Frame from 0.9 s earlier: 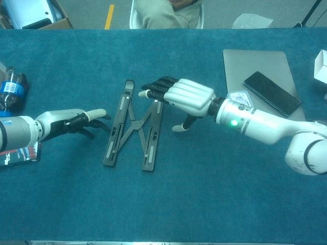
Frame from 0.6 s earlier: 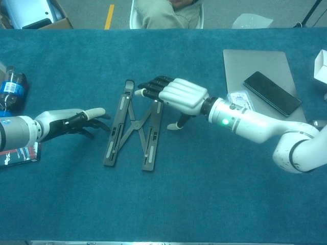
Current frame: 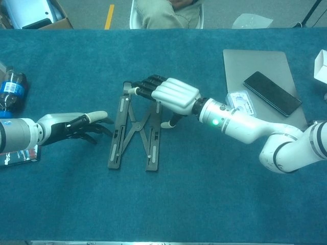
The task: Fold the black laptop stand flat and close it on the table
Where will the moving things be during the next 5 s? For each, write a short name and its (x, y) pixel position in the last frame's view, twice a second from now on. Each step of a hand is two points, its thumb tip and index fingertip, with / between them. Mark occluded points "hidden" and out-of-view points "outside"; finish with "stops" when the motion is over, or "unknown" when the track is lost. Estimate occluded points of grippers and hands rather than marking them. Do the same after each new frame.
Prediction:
left robot hand: (106, 114)/(113, 122) (107, 115)/(115, 124) (100, 109)/(107, 113) (81, 90)/(89, 84) (76, 94)/(84, 74) (73, 102)/(81, 71) (67, 99)/(75, 68) (63, 96)/(71, 67) (61, 95)/(69, 68) (61, 95)/(70, 70) (62, 95)/(72, 71)
right robot hand: (162, 125)/(129, 92) (157, 124)/(124, 90) (156, 121)/(124, 85) (161, 124)/(116, 94) (169, 129)/(119, 109) (169, 133)/(117, 121) (161, 135)/(110, 127) (158, 138)/(108, 131) (156, 140)/(106, 133) (155, 140)/(103, 130) (154, 141)/(102, 128)

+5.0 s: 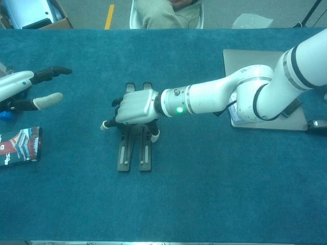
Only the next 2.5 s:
black folding laptop stand: (136, 128) (144, 127) stops
left robot hand: (62, 95)/(72, 71) (64, 95)/(75, 72) (67, 94)/(76, 65) (50, 99)/(62, 48) (16, 92)/(18, 37) outside
right robot hand: (154, 141)/(102, 128) (155, 140)/(104, 127) (166, 118)/(115, 96) (239, 78)/(207, 26) (307, 84)/(293, 20) outside

